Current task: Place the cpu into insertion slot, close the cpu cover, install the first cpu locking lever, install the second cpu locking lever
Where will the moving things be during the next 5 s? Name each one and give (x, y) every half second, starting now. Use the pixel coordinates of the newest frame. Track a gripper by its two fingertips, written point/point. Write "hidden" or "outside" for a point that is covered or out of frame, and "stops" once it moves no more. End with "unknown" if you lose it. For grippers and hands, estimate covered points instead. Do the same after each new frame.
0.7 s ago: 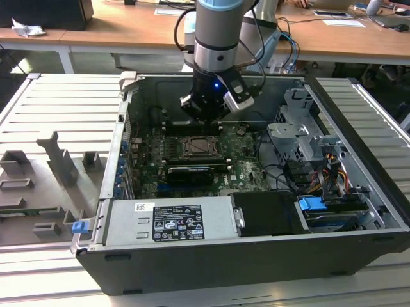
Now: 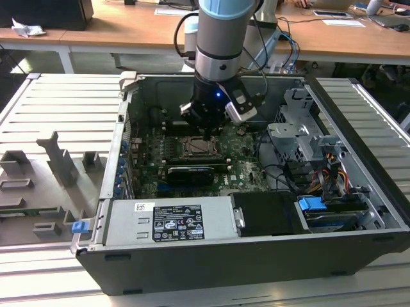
gripper: (207, 140)/(206, 140) (207, 149)/(207, 149) (199, 150)/(199, 150) (193, 153)/(193, 153) (192, 152)/(192, 152) (191, 155)/(191, 155) (187, 154)/(187, 154) (186, 156)/(186, 156) (185, 158)/(185, 158) stops

